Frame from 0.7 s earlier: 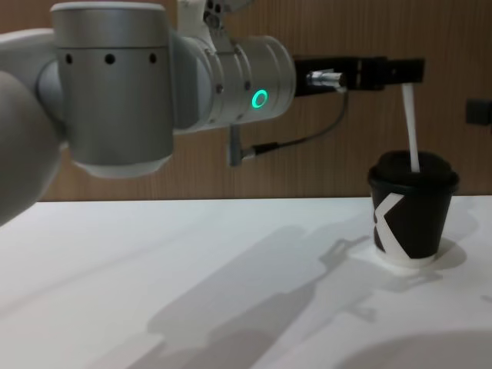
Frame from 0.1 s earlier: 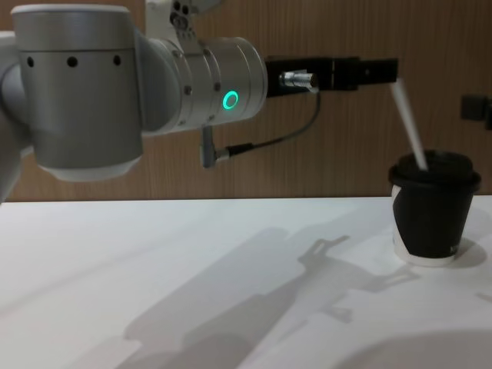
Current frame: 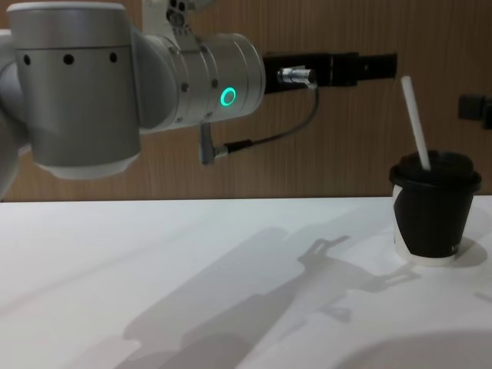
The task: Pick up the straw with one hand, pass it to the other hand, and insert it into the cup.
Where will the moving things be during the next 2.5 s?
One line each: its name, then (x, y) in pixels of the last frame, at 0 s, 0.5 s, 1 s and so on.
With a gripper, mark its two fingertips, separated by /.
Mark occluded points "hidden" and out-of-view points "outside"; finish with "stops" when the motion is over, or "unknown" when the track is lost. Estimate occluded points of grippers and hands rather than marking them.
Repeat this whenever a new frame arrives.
left gripper: (394, 65)/(357, 67) (402, 45)/(364, 48) (404, 65)/(366, 66) (395, 88)/(358, 86) (387, 106)/(352, 103) (385, 109)/(350, 106)

